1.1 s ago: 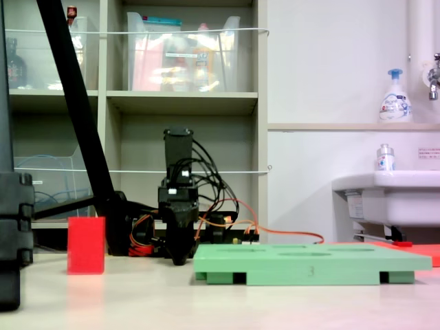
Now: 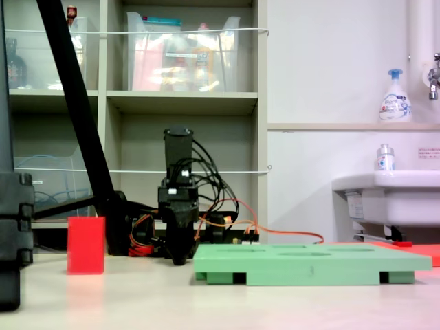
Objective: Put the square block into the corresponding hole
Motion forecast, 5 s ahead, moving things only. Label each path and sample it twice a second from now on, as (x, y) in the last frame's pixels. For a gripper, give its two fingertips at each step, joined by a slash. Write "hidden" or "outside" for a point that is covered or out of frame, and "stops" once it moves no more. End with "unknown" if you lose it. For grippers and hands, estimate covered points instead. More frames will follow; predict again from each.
red square block: (86, 245) (86, 245) (86, 245) (86, 245) (86, 245) (86, 245) (87, 245) (91, 245) (97, 243) (99, 243) (131, 218)
black robot gripper: (178, 262)/(180, 264) (139, 240)/(170, 263) (128, 240)/(169, 253) (116, 199)/(165, 214) (85, 206)/(152, 228) (55, 213)/(139, 241) (33, 222)/(127, 253) (48, 240)/(117, 255) (71, 246)/(119, 247) (77, 246)/(121, 245) (111, 221)/(154, 220)

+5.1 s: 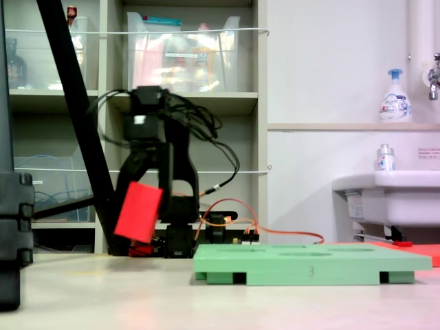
red square block: (138, 212) (209, 215) (279, 217) (293, 223) (294, 230) (293, 236) (289, 243) stops
black robot gripper: (119, 215)/(162, 214) (189, 216)/(231, 216) (259, 218)/(299, 218) (273, 223)/(313, 224) (274, 228)/(314, 232) (266, 220)/(314, 229) (245, 192)/(313, 210) (201, 97)/(237, 106) (152, 110)/(150, 111) (160, 211)/(175, 227) (179, 262)/(182, 264)

